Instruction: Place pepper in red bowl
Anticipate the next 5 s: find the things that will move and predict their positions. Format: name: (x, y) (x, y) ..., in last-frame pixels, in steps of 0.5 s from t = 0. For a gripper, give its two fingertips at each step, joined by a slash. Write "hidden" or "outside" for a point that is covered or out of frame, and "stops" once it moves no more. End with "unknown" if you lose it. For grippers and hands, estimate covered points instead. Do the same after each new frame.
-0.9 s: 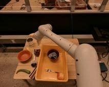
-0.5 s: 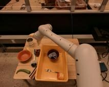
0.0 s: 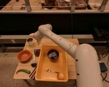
robot's right gripper: (38, 44)/(29, 37) (37, 44)/(29, 37) (37, 44)/(29, 37) (37, 46)/(30, 36) (36, 47)/(30, 36) (33, 50)/(28, 40) (30, 63)/(28, 52) (28, 69)/(25, 57) (25, 71)/(23, 59) (25, 74)/(24, 62) (25, 76)/(24, 65)

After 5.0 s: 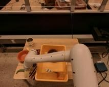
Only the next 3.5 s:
green pepper: (24, 71) (24, 71) (23, 73) (23, 70) (22, 60) (19, 54) (21, 53) (23, 55)
robot's right gripper: (25, 76)/(24, 65) (24, 75)/(24, 68) (25, 72)/(25, 70) (25, 69)/(25, 67) (24, 58)/(23, 57) (22, 52)/(21, 48) (22, 55)/(20, 45) (24, 55)/(22, 46)

